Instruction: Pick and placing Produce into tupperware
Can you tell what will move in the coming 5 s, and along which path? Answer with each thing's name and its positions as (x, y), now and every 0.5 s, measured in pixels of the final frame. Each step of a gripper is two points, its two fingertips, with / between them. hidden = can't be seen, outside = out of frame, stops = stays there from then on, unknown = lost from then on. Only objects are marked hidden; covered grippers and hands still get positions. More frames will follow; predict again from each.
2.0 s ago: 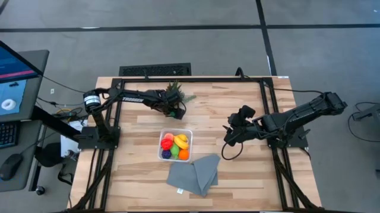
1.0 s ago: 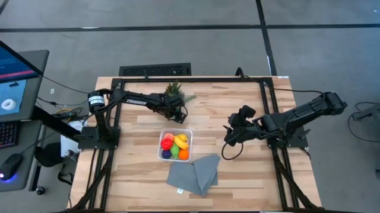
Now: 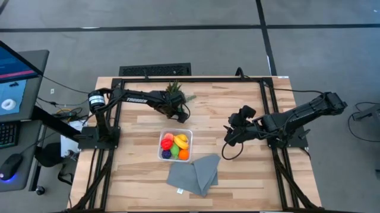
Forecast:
robot's left gripper: (172, 115)/(183, 120) (173, 112)/(185, 116) (174, 110)/(186, 113) (173, 109)/(186, 112) (174, 110)/(185, 112) (174, 110)/(185, 112) (175, 110)/(184, 112) (176, 111)/(184, 113) stops

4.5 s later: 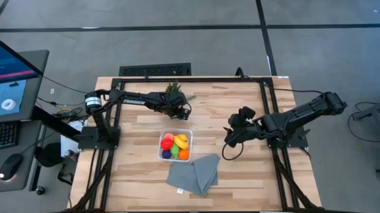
dark green toy produce: (176, 113) (176, 114) (177, 114) (177, 114) (178, 114) (178, 114) (178, 114) (178, 115) (178, 115) (180, 112) (181, 108)
robot's left gripper: (176, 113)/(182, 115) (177, 113)/(183, 116) (174, 114)/(185, 117) (174, 112)/(185, 115) (176, 114)/(186, 117) (175, 113)/(186, 116) (176, 113)/(184, 116) (177, 114)/(185, 117) (178, 116)/(186, 119) (179, 112)/(186, 115) (179, 103)/(186, 106)

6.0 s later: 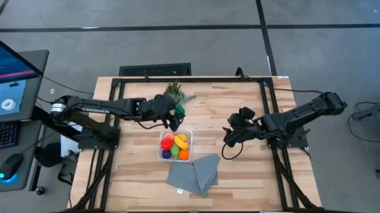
dark green toy produce: (179, 110) (179, 120) (179, 128) (179, 135) (182, 139) (184, 140) (184, 141) (185, 141) (185, 141) (185, 148) (185, 148)
robot's left gripper: (178, 107)/(184, 114) (179, 116)/(183, 126) (178, 121)/(181, 132) (181, 131)/(182, 142) (184, 134)/(184, 145) (185, 136)/(185, 147) stops

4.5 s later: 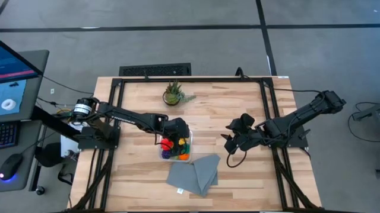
robot's left gripper: (186, 137)/(186, 148) (185, 137)/(185, 149) (181, 127)/(181, 140) (167, 113)/(170, 125) (161, 105)/(164, 119) (152, 101)/(154, 115) (132, 95)/(133, 110) (124, 99)/(124, 113) (125, 102)/(126, 116) (129, 104)/(130, 119) (129, 106)/(130, 121)
robot's right gripper: (221, 135)/(226, 127) (221, 135)/(226, 127) (221, 135)/(226, 126) (222, 135)/(226, 127) (221, 130)/(226, 121) (216, 127)/(218, 116) (226, 127)/(224, 117) (227, 121)/(224, 111) (234, 125)/(229, 116) stops

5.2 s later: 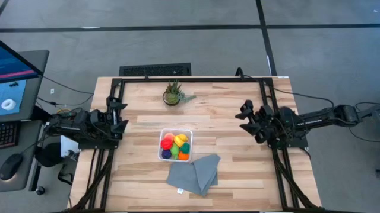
robot's left gripper: (128, 105)/(129, 120) (134, 105)/(136, 118) (136, 105)/(137, 118) (136, 105)/(137, 118) (137, 106)/(138, 118) (139, 107)/(140, 120) (145, 112)/(146, 124) (148, 118)/(149, 131) (150, 127)/(147, 140) stops
robot's right gripper: (239, 125)/(234, 115) (236, 127)/(232, 118) (249, 127)/(243, 118) (257, 130)/(251, 119) (253, 136)/(247, 126) (242, 139)/(238, 130) (238, 138)/(236, 129) (236, 140)/(234, 131) (237, 143)/(234, 134) (240, 149)/(235, 140) (237, 141)/(234, 131)

